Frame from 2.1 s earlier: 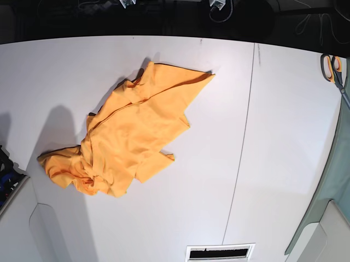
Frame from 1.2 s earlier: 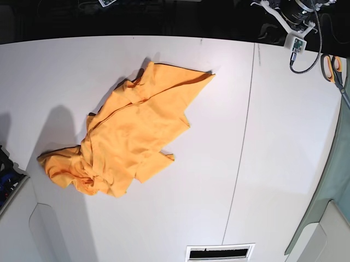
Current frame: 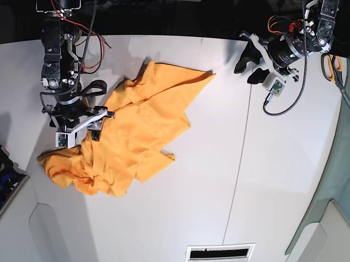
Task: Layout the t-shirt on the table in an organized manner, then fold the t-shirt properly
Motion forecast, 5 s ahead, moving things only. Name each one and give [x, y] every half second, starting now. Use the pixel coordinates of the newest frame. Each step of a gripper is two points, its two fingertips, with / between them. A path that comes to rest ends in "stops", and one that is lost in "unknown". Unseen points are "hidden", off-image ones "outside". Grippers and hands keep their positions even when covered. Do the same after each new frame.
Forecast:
orange t-shirt: [128, 130] [129, 130] [129, 130] [130, 130] [131, 131] [149, 140] [169, 145] [182, 144] [185, 144] stops
robot's left gripper: [245, 83]/[231, 72] [238, 92]/[224, 82] [238, 92]/[224, 82] [238, 92]/[224, 82] [238, 92]/[224, 82] [243, 91]/[229, 81] [244, 90]/[231, 79] [254, 103]/[240, 95] [267, 146]/[246, 138] [269, 159]/[252, 158] [244, 154]/[240, 153]
robot's right gripper: [103, 141]/[83, 139] [114, 133]/[101, 132] [117, 134]/[105, 133] [115, 142]/[100, 141] [108, 139]/[107, 139] [158, 206]/[157, 206] [257, 168]/[247, 178] [206, 191]/[183, 199] [131, 178]/[111, 177] [137, 151]/[118, 149] [149, 155]/[146, 156]

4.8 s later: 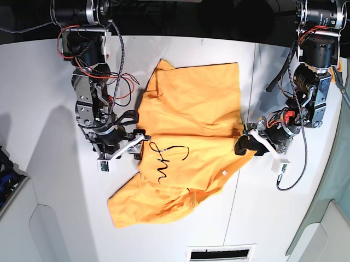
orange t-shirt: [185, 144] [186, 142] [172, 129] [157, 115] [151, 109] [151, 109] [141, 107] [132, 104] [130, 102] [130, 102] [134, 102]
robot's left gripper: [250, 155]/[233, 153] [249, 154]/[248, 154] [250, 149]/[249, 149] [241, 147]/[238, 146] [247, 139]/[240, 138] [215, 121]/[207, 119] [154, 80]/[145, 73] [149, 65]/[141, 57] [159, 103]/[151, 93] [215, 128]/[200, 120] [200, 118]/[199, 118]
robot's right gripper: [145, 159]/[126, 158] [147, 152]/[146, 153] [117, 118]/[116, 119] [94, 100]/[84, 99] [88, 134]/[71, 132] [139, 182]/[124, 182] [134, 159]/[125, 161] [106, 159]/[98, 160] [114, 176]/[99, 177] [126, 172]/[104, 173] [120, 166]/[118, 166]

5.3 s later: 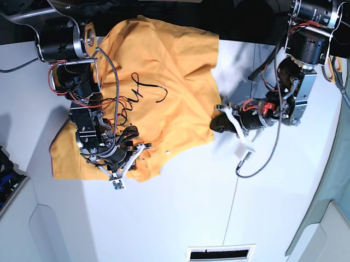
orange t-shirt: [137, 103] [220, 165] [189, 185] [147, 142] [133, 130] [120, 118] [114, 113] [113, 113] [112, 113] [113, 113] [116, 109]
robot's left gripper: [211, 128]/[210, 128] [285, 225]/[284, 225] [221, 203]/[220, 201] [121, 62]/[121, 60] [89, 28]/[88, 19] [97, 57]/[93, 43] [132, 128]/[125, 118] [153, 112]/[146, 105] [158, 110]/[151, 103] [168, 114]/[160, 108] [171, 102]/[164, 94]
robot's right gripper: [135, 169]/[134, 169] [160, 227]/[158, 228] [135, 238]/[133, 239] [59, 186]/[58, 186] [37, 143]/[27, 134] [38, 152]/[27, 145] [75, 96]/[61, 89] [70, 96]/[66, 94] [32, 89]/[23, 85] [5, 84]/outside [21, 103]/[9, 94]

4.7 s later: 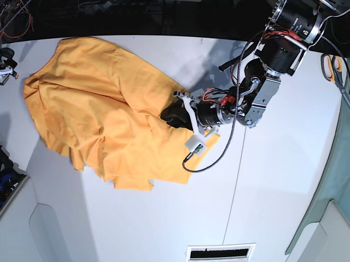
orange t-shirt: [114, 114] [117, 106] [118, 104] [116, 104] [116, 104] [116, 104] [116, 104] [116, 105] [116, 110] [118, 116] [121, 117]
robot's left gripper: [174, 115]/[166, 108] [174, 109]/[167, 99] [172, 104]/[165, 94] [169, 77]/[162, 69] [183, 97]/[176, 88] [218, 119]/[208, 113] [222, 131]/[211, 125] [202, 115]/[201, 114] [220, 170]/[220, 169] [233, 243]/[233, 242] [256, 194]/[247, 190]
robot's right gripper: [4, 86]/outside [30, 114]/[17, 106] [42, 109]/[25, 105] [18, 104]/[2, 101] [15, 125]/outside [110, 120]/[94, 118] [167, 98]/[148, 106] [162, 91]/[148, 97] [154, 90]/[152, 91] [143, 87]/[142, 88] [145, 89]/[141, 91]

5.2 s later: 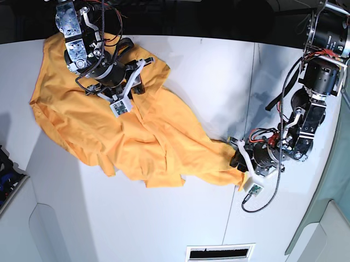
orange t-shirt: [122, 117] [122, 120] [122, 120] [130, 120] [137, 114] [137, 112] [137, 112] [137, 111] [138, 103] [137, 91] [137, 91]
robot's left gripper: [237, 172]/[228, 167] [213, 173]/[204, 168] [205, 168]/[194, 162] [214, 130]/[202, 122] [240, 119]/[229, 111] [233, 114]/[222, 104] [235, 163]/[222, 152] [228, 144]/[215, 136] [219, 130]/[207, 123] stops
robot's right gripper: [145, 94]/[137, 98] [87, 169]/[70, 167] [93, 171]/[78, 170] [96, 161]/[95, 161] [51, 162]/[50, 162] [54, 176]/[45, 172] [133, 180]/[121, 180] [146, 163]/[145, 164] [152, 134]/[151, 135] [166, 87]/[149, 95] [168, 143]/[147, 152]

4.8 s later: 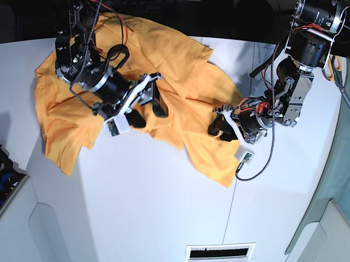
orange t-shirt: [137, 91] [137, 91] [139, 89] [142, 98] [143, 103] [143, 103] [145, 104] [145, 104] [143, 104] [138, 104] [133, 105]
robot's left gripper: [217, 130]/[205, 123] [217, 129]/[205, 122] [218, 130]/[206, 123] [223, 130]/[210, 124] [229, 123]/[216, 117] [230, 123]/[218, 116] [230, 123]/[218, 116] [230, 122]/[218, 116] [242, 118]/[238, 115] [214, 93]/[210, 89] [196, 84]/[192, 81]
robot's right gripper: [168, 117]/[149, 126] [162, 161]/[143, 167] [175, 115]/[159, 122] [160, 150]/[158, 151] [144, 194]/[123, 200] [100, 169]/[81, 168] [128, 156]/[110, 160] [145, 162]/[138, 164] [111, 190]/[110, 190] [122, 155]/[104, 159] [157, 154]/[141, 157]

